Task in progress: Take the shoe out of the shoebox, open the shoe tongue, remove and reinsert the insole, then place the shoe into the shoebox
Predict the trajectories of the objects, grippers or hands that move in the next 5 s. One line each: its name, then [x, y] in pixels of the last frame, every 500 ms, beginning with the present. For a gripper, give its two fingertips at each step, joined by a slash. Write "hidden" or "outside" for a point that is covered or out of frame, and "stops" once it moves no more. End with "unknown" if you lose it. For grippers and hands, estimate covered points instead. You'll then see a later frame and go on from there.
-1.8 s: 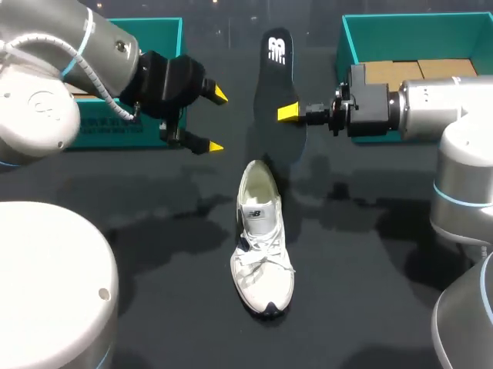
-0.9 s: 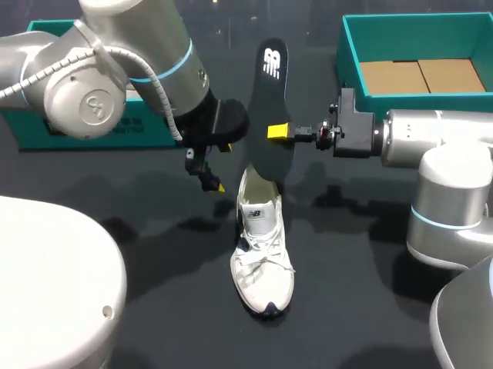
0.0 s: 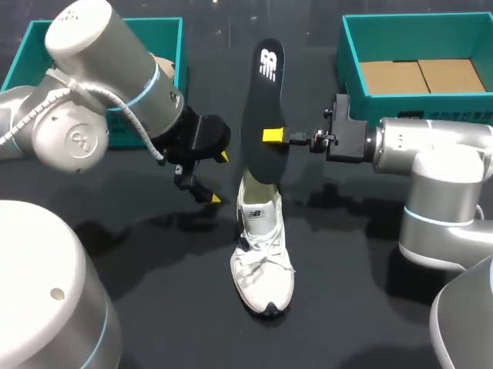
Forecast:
black insole: [264, 115] [262, 118] [260, 121] [257, 124] [260, 126] [263, 131] [263, 139] [263, 148] [263, 159] [263, 168] [263, 177]
robot's left gripper: [222, 165]/[216, 201] [223, 171]/[214, 207] [227, 175]/[222, 211] [232, 177]/[227, 213] [236, 179]/[233, 214] stops
robot's right gripper: [262, 137]/[263, 137] [256, 142]/[256, 143] [256, 143]/[256, 143] [252, 146]/[252, 146] [255, 148]/[255, 148] [258, 153]/[258, 153] [258, 158]/[258, 158] [260, 167]/[260, 167] [261, 179]/[261, 179] [259, 191]/[259, 191] [259, 205]/[259, 205]

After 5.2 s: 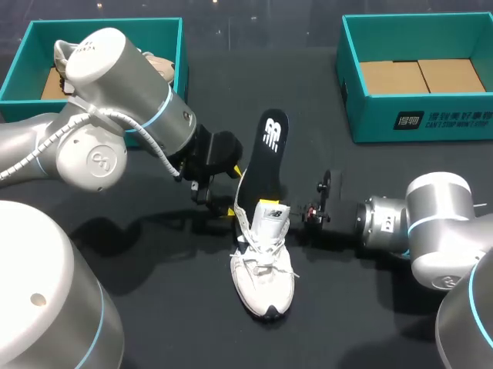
black insole: [263, 181] [263, 181] [261, 178] [262, 176] [262, 174] [262, 172] [261, 168] [256, 164] [258, 178] [259, 182] [260, 185]
robot's right gripper: [258, 207]/[258, 207] [253, 204]/[253, 204] [252, 199]/[252, 198] [254, 188]/[254, 187] [251, 173]/[252, 173] [249, 173]/[249, 173] [248, 170]/[247, 170] [241, 168]/[241, 168] [246, 184]/[245, 184] [246, 197]/[245, 197] [251, 193]/[251, 192]

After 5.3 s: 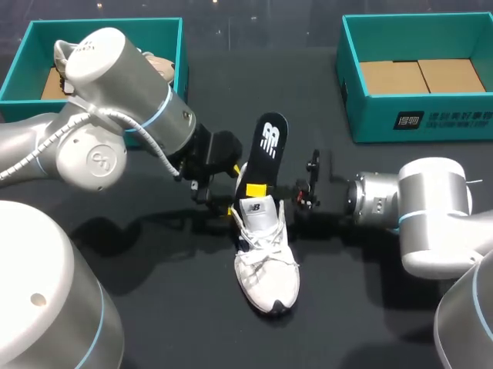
black insole: [260, 188] [260, 181] [262, 192] [260, 194] [261, 200] [261, 207] [261, 213] [262, 218] [262, 224] stops
robot's right gripper: [246, 190]/[246, 189] [247, 183]/[247, 183] [249, 195]/[249, 195] [245, 196]/[245, 195] [243, 182]/[244, 180] [248, 177]/[248, 176] [247, 196]/[247, 196] [243, 180]/[244, 178] [250, 182]/[250, 182] [246, 190]/[246, 189] [252, 173]/[252, 173]

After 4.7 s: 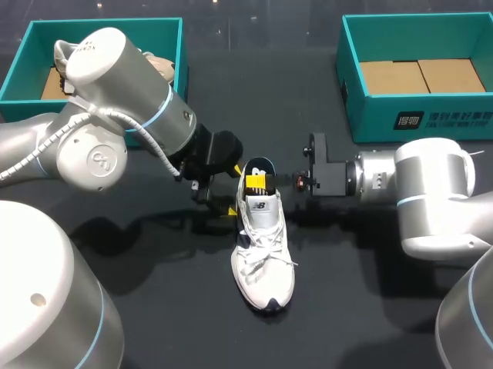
robot's left gripper: [237, 180]/[233, 215] [237, 180]/[233, 215] [237, 180]/[233, 215] [237, 180]/[233, 215] [237, 180]/[233, 215] [237, 178]/[232, 213] [224, 169]/[216, 204] [191, 142]/[179, 177] [158, 114]/[144, 150] [137, 97]/[118, 133] [136, 98]/[115, 133]
robot's right gripper: [245, 183]/[247, 181] [253, 180]/[253, 180] [250, 190]/[250, 190] [252, 178]/[252, 177] [250, 184]/[251, 184] [252, 171]/[261, 169] [263, 163]/[274, 164] [272, 149]/[285, 153] [276, 139]/[283, 141] [266, 143]/[266, 143] [253, 151]/[253, 151]

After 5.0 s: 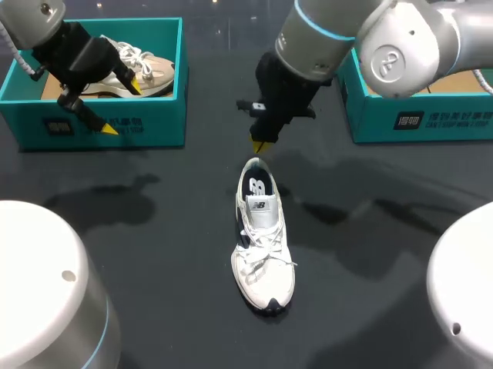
robot's left gripper: [136, 98]/[115, 133] [129, 91]/[106, 125] stops
robot's right gripper: [253, 151]/[253, 151] [241, 169]/[241, 169] [251, 176]/[251, 176] [261, 192]/[261, 192] [255, 188]/[255, 188] [258, 185]/[258, 185] [255, 208]/[255, 208] [252, 197]/[252, 197] [264, 209]/[264, 209] [262, 217]/[262, 217] [258, 205]/[258, 205]

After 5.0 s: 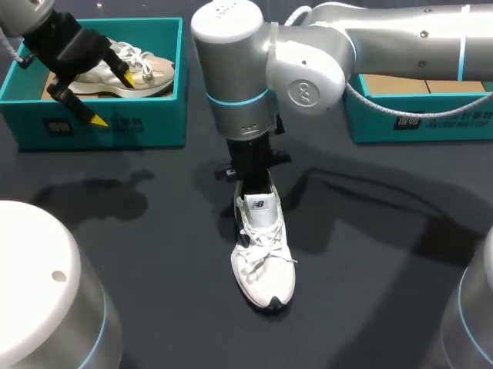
robot's right gripper: [258, 205]/[258, 205] [251, 210]/[260, 208] [244, 209]/[264, 204] [241, 209]/[269, 204] [242, 212]/[272, 207] [244, 211]/[270, 207] [243, 214]/[270, 210] [240, 221]/[274, 215] [239, 223]/[277, 216] [239, 228]/[275, 222] [243, 236]/[279, 233]

